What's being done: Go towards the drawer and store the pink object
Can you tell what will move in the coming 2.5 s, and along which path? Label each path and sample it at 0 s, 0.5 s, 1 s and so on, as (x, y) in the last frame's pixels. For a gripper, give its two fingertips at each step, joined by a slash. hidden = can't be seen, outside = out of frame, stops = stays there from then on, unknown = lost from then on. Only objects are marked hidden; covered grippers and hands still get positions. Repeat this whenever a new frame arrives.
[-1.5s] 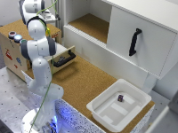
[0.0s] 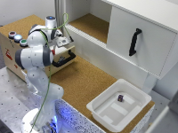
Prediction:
gripper: (55, 48)/(51, 50) (57, 48)/(50, 50) (57, 41)/(48, 44) (51, 35)/(41, 37) (45, 30)/(35, 31) (48, 27)/(38, 28)

